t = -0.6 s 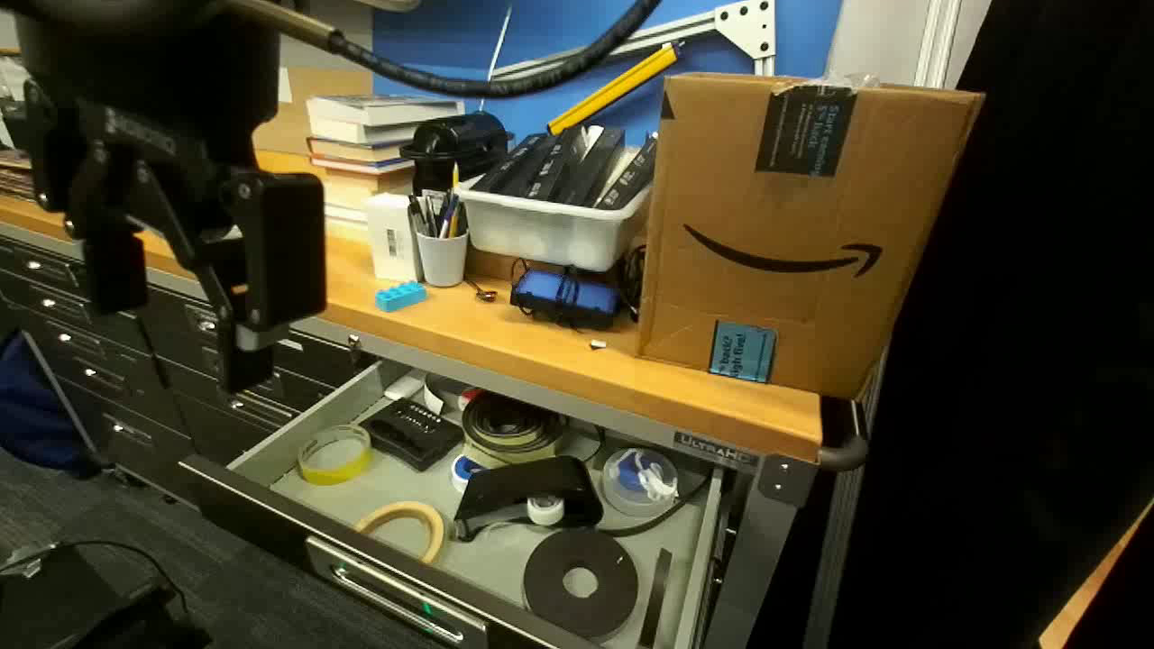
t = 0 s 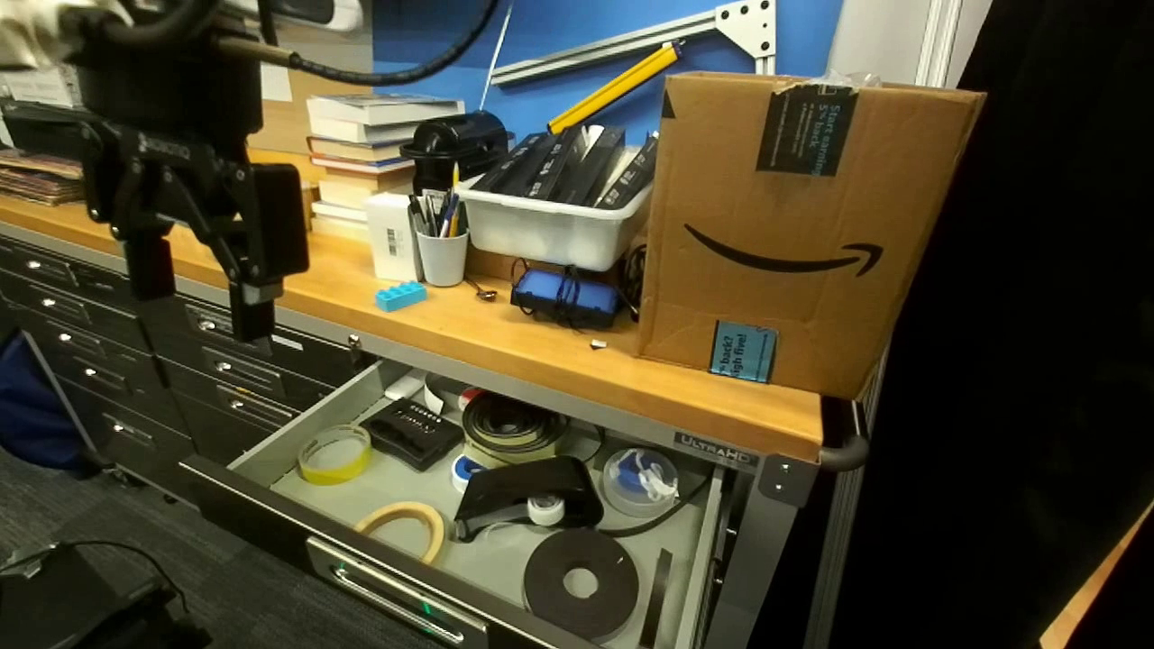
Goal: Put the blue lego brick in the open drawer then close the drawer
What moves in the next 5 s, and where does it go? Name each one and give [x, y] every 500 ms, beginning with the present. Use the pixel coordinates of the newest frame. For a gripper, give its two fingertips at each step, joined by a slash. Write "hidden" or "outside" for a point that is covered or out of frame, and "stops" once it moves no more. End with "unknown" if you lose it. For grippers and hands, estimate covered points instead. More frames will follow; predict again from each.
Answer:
blue lego brick: [400, 296] [400, 296] [400, 296] [400, 296] [402, 294] [395, 327] [377, 401] [388, 478] hidden hidden hidden
black drawer with metal handle: [478, 512] [478, 512] [478, 512] [478, 512] [478, 512] [478, 512] [478, 512] [478, 512] [481, 510] [485, 507] [499, 493]
gripper: [255, 339]/[161, 301] [333, 308]/[269, 296] [392, 317]/[338, 303] [404, 313]/[356, 297] [401, 306]/[377, 297] [400, 318]/[385, 311] [367, 411]/[351, 400] [378, 484]/[360, 462] [374, 518]/[337, 467] [328, 622]/[280, 558] [365, 612]/[332, 549]

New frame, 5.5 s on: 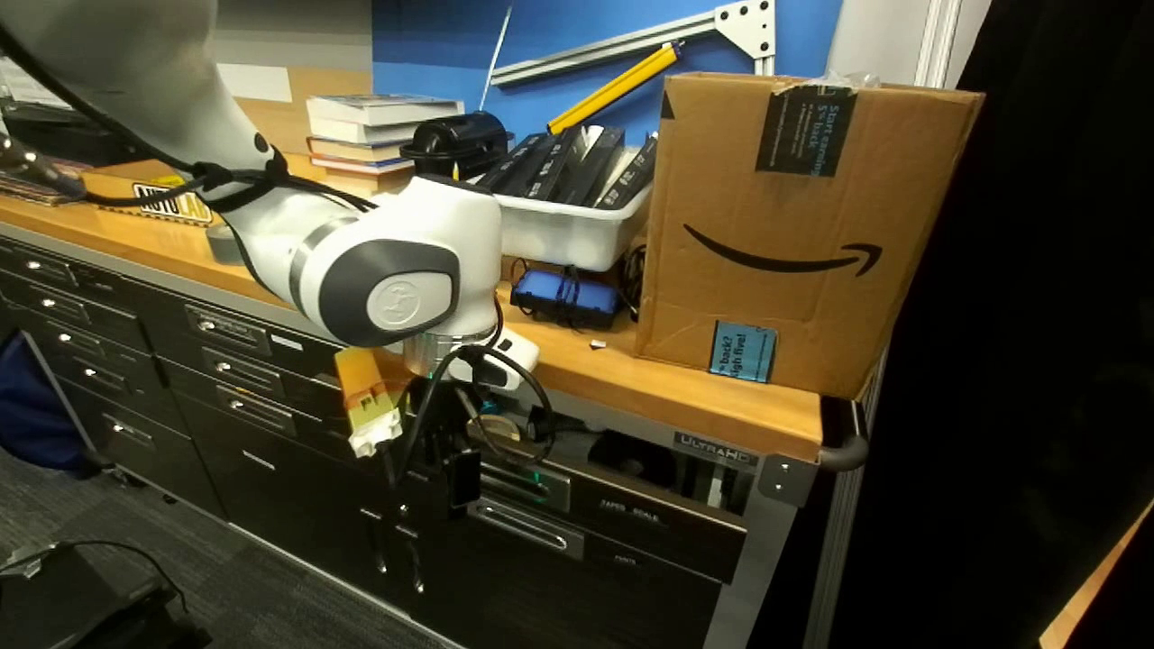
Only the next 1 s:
black drawer with metal handle: [532, 463] [545, 436] [545, 436]
gripper: [453, 518]/[432, 468] [494, 479]/[481, 433] [432, 434]/[406, 394]

